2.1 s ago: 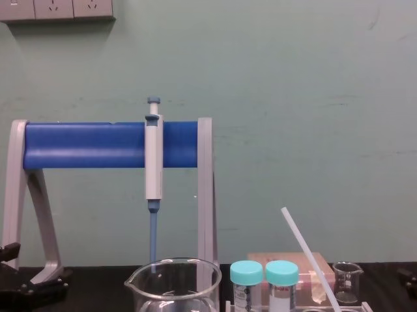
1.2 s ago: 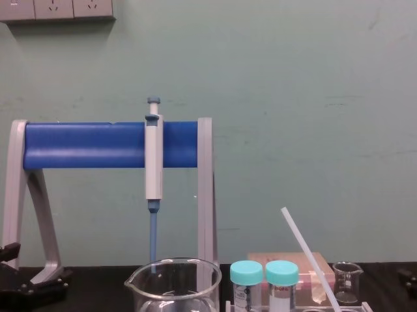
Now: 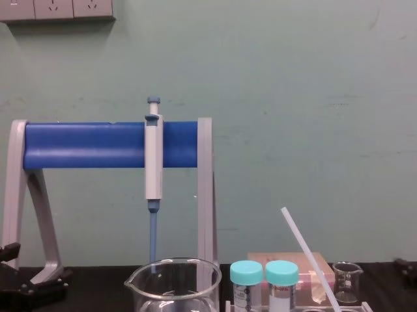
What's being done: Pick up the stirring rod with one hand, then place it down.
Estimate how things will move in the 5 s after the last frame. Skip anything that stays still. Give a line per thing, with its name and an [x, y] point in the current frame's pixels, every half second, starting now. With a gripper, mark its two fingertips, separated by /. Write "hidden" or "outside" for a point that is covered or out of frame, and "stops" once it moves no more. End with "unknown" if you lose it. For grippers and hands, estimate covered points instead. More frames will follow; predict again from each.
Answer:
white stirring rod: [324, 285] [324, 285] [324, 285] [324, 285] [324, 285] [325, 285] [327, 285] [330, 278] [334, 242] [337, 207] [353, 167]
right black gripper: [397, 265]/[416, 251] [335, 227]/[378, 213] [296, 229]/[337, 214] [290, 234]/[328, 219] [283, 239]/[319, 224] [280, 242]/[311, 229] [289, 239]/[308, 232] [298, 229]/[308, 226] [308, 190]/[317, 188] [317, 151]/[327, 149] [334, 108]/[346, 107]

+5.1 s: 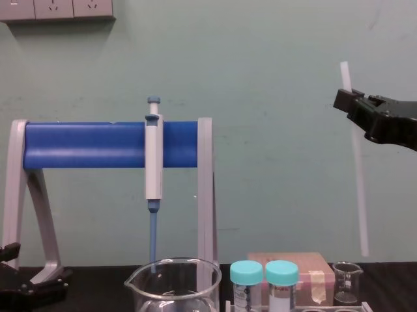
white stirring rod: [356, 159] [364, 164] [361, 167] [359, 168] [356, 169] [356, 170] [354, 172] [354, 174] [350, 186] [343, 206] [336, 225]
right black gripper: [338, 99]/[350, 98] [345, 105]/[356, 103] [341, 107]/[353, 105] [339, 108]/[350, 106] [336, 109]/[348, 107] [335, 111]/[347, 109] [333, 112]/[345, 110] [332, 115]/[345, 113] [329, 127]/[341, 125] [322, 146]/[333, 144] [316, 166]/[326, 164]

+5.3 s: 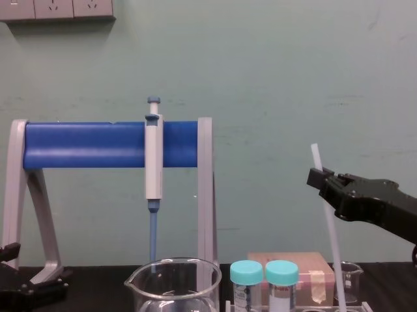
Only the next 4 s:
white stirring rod: [332, 237] [329, 260] [332, 278] [333, 281] [328, 283] stops
right black gripper: [311, 177]/[322, 175] [306, 203]/[316, 201] [307, 224]/[316, 222] [306, 228]/[318, 224] [297, 228]/[321, 221] [298, 227]/[338, 217] [342, 215]/[392, 207] [365, 267]/[414, 257] [364, 267]/[414, 256]

